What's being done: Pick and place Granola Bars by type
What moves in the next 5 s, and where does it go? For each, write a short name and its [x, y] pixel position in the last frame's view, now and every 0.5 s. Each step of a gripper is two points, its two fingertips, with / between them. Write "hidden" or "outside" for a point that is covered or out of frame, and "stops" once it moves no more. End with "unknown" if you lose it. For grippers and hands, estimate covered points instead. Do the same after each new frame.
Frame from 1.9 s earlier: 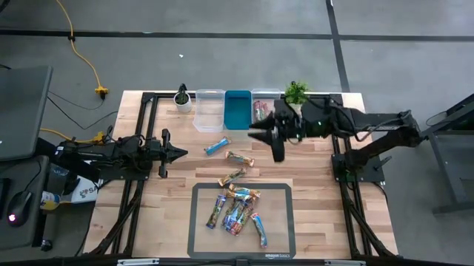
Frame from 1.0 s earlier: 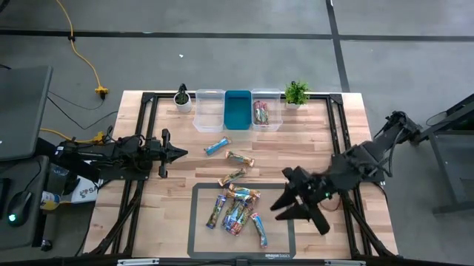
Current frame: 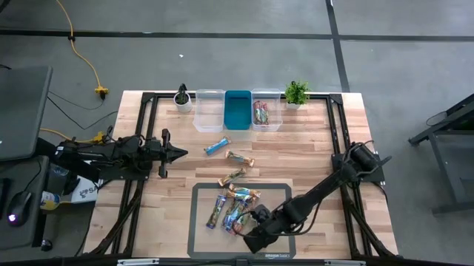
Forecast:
blue granola bar: hidden [259, 230] [259, 230] [259, 230] [259, 230] [259, 230] [259, 230] [259, 230] [256, 229] [245, 229] [228, 223]
right gripper: [249, 215]/[259, 227] [251, 216]/[262, 226] [252, 217]/[263, 226] [252, 218]/[263, 227] [253, 220]/[264, 227] [254, 221]/[263, 227] [255, 223]/[262, 227] [256, 224]/[259, 227] [253, 223]/[256, 227] [242, 223]/[246, 227] [224, 218]/[226, 222]

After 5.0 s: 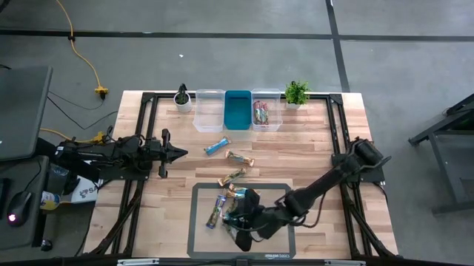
blue granola bar: [228, 223] [230, 194] [238, 160] [247, 120] [261, 90] [276, 74] [274, 75] [269, 78] [259, 85] [266, 80] [268, 78]
right gripper: [224, 218]/[226, 222] [231, 187]/[228, 193] [242, 153]/[236, 158] [252, 113]/[244, 116] [266, 85]/[258, 87] [280, 71]/[272, 70] [277, 72]/[269, 71] [273, 74]/[265, 75] [263, 82]/[255, 82] [269, 78]/[261, 77] [272, 77]/[264, 75]

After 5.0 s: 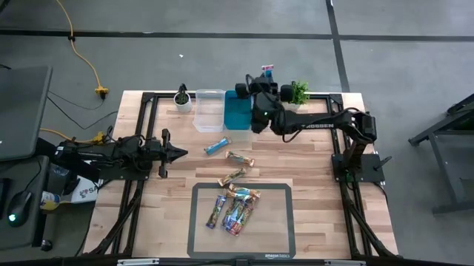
blue granola bar: [268, 78] [252, 96] [233, 115] [251, 115] [264, 111] [271, 109] [270, 109] hidden [270, 109] stops
right gripper: [272, 77]/[264, 75] [255, 92]/[247, 92] [236, 111]/[230, 113] [254, 113]/[247, 113] [267, 109]/[260, 109] [273, 108]/[266, 109] [273, 107]/[263, 110] [257, 124]/[251, 133] [242, 162]/[245, 172] [239, 197]/[249, 205] [237, 212]/[249, 218]

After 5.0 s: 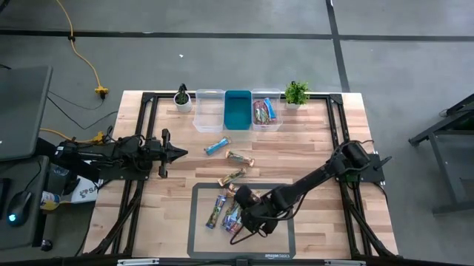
red and brown granola bar: [242, 219] [242, 219] [242, 219] [243, 219] [242, 220] [241, 221] [217, 225] [212, 188] [226, 132] [261, 81] [261, 91]
right gripper: [237, 211]/[249, 218] [238, 214]/[250, 220] [238, 215]/[249, 221] [240, 216]/[247, 220] [240, 216]/[246, 220] [239, 217]/[245, 220] [218, 219]/[220, 225] [217, 180]/[217, 188] [235, 129]/[230, 135] [268, 84]/[261, 87] [266, 91]/[259, 93]

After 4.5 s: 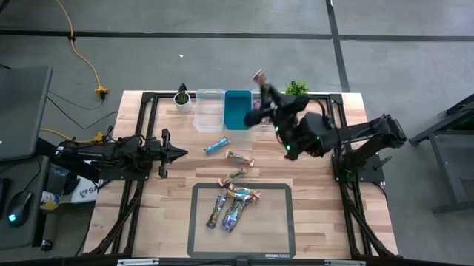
red and brown granola bar: [261, 81] [261, 91] [260, 100] [259, 108] [259, 112] stops
right gripper: [268, 84]/[261, 87] [266, 91]/[259, 93] [264, 97]/[257, 99] [262, 104]/[256, 105] [263, 109]/[256, 110] [263, 112]/[257, 112] [264, 112]/[257, 112] [266, 111]/[256, 112] [267, 110]/[256, 112] [258, 113]/[248, 117] [247, 134]/[240, 142]

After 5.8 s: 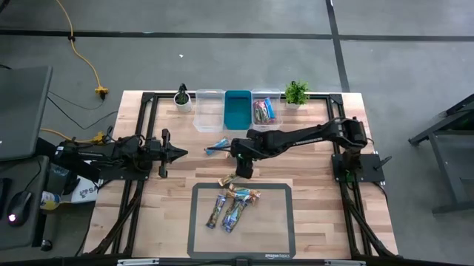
green and gold granola bar: [240, 158] [240, 158] [240, 158] [240, 158] [240, 158] [240, 158] [238, 159] [225, 154] [210, 139] [208, 112] [218, 89]
right gripper: [241, 150]/[238, 160] [241, 151]/[238, 162] [240, 151]/[237, 163] [241, 152]/[237, 163] [241, 154]/[238, 162] [240, 156]/[238, 161] [239, 156]/[237, 162] [227, 151]/[225, 157] [212, 137]/[209, 143] [210, 113]/[206, 118] [219, 93]/[214, 96]

